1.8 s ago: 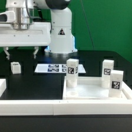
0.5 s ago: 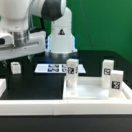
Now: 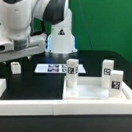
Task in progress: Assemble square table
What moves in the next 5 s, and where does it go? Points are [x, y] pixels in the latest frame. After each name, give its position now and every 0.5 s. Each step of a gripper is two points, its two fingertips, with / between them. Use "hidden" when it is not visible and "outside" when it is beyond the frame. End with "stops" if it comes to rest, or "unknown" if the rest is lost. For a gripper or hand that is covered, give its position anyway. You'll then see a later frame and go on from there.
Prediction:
white table leg: [16, 67] [16, 67] [16, 67] [16, 67] [17, 67] [18, 66] [23, 57] [28, 50] [34, 46] [49, 44] [54, 41]
gripper: [8, 66]/[25, 61] [9, 68]/[26, 65] [7, 69]/[24, 66] [8, 69]/[25, 66] [13, 68]/[20, 67] [13, 68]/[20, 67] [22, 51]/[30, 49] [19, 50]/[28, 49] [32, 41]/[41, 40] [41, 42]/[51, 41] [51, 32]/[61, 32]

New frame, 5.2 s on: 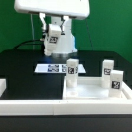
white table leg: [52, 39] [60, 44] [86, 47] [76, 51] [77, 61] [73, 67] [66, 69] [68, 73] [72, 77] [72, 79] [73, 81]
gripper: [48, 32]/[58, 33] [58, 39]/[69, 40] [80, 40]/[92, 40] [63, 44]/[74, 44] [65, 56]/[77, 57] [71, 58]/[82, 58] [57, 61]/[69, 61] [63, 65]/[74, 66] [67, 68]/[78, 69] [68, 72]/[80, 73] [64, 73]/[84, 74]

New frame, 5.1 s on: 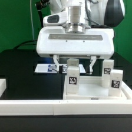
white table leg: [73, 81] [73, 81] [73, 81] [73, 81] [73, 81] [74, 81] [75, 81] [77, 82] [75, 82] stops
gripper: [62, 73]/[86, 74] [61, 73]/[87, 74] [63, 74]/[89, 74] [67, 79]/[91, 77] [62, 78]/[87, 75] [69, 77]/[80, 76] [71, 77]/[79, 78] [77, 78]/[80, 79] [73, 77]/[92, 79] [64, 79]/[88, 78] [70, 80]/[95, 78]

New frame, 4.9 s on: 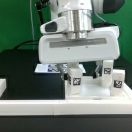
white table leg: [75, 82] [75, 82] [75, 82] [75, 82] [75, 82] [76, 82] [77, 83] [78, 83] [78, 83] [78, 83] [76, 83]
gripper: [68, 80]/[92, 78] [63, 80]/[86, 77] [69, 79]/[80, 78] [69, 79]/[80, 78] [69, 79]/[78, 79] [75, 79]/[78, 80] [77, 79]/[80, 81] [74, 78]/[94, 80] [69, 79]/[95, 78] [63, 81]/[86, 79] [70, 80]/[81, 80]

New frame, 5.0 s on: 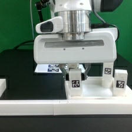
gripper: [70, 80]/[81, 80] [71, 80]/[80, 81] [76, 80]/[78, 82] [74, 79]/[85, 83] [70, 79]/[90, 81] [65, 81]/[90, 80] [68, 81]/[85, 80] [71, 80]/[82, 80] [73, 79]/[79, 81] [77, 79]/[78, 82] [80, 80]/[77, 83]

